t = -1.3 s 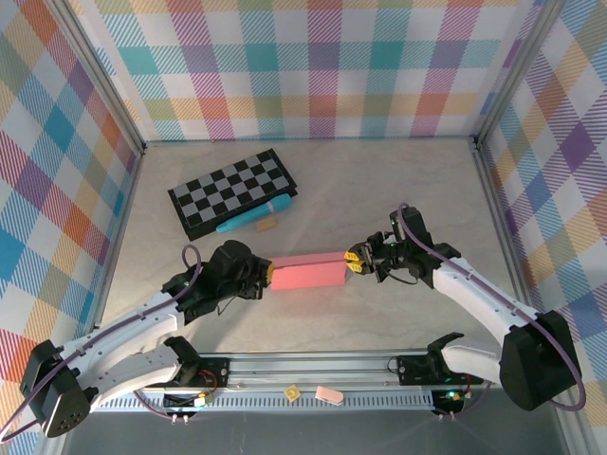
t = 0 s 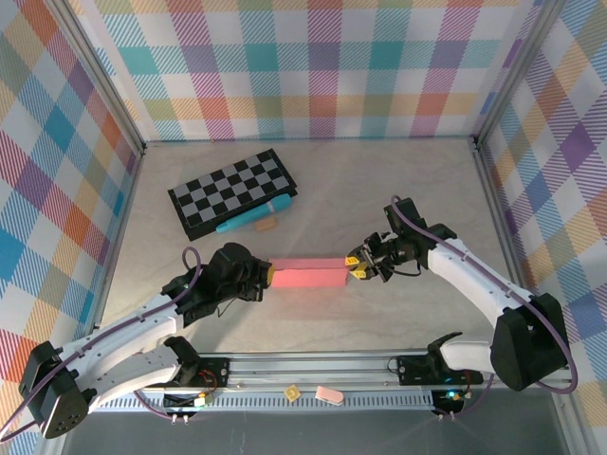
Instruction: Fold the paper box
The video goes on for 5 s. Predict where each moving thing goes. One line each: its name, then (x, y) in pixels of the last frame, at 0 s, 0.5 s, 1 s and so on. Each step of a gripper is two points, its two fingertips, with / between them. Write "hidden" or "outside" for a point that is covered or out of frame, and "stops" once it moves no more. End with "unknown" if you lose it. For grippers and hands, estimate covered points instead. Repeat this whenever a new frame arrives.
pink paper box: (307, 272) (308, 273) (306, 273) (307, 268) (307, 262) (307, 257) (304, 260) stops
robot's left gripper: (272, 271)/(272, 270) (271, 279)/(272, 268) (266, 275)/(272, 257) (253, 255)/(265, 240) (246, 249)/(259, 236) (254, 245)/(266, 233) (256, 246)/(268, 234) (230, 237)/(257, 215) (156, 235)/(194, 220) (160, 238)/(195, 228) (163, 239)/(196, 228)
robot's right gripper: (348, 266)/(351, 272) (345, 261)/(358, 283) (322, 254)/(332, 284) (308, 253)/(315, 278) (308, 260)/(316, 277) (323, 240)/(330, 250) (329, 245)/(341, 262) (375, 200)/(404, 218) (419, 232)/(456, 236) (413, 229)/(447, 230) (404, 221)/(435, 222)

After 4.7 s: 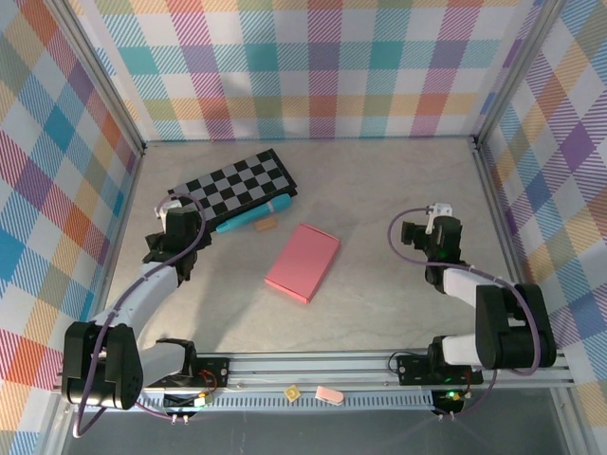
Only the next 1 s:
robot's left gripper: (160, 238)/(194, 228) (167, 243)/(200, 232) (179, 231)/(210, 221)
robot's right gripper: (411, 223)/(444, 225) (403, 218)/(435, 219) (403, 217)/(434, 218)

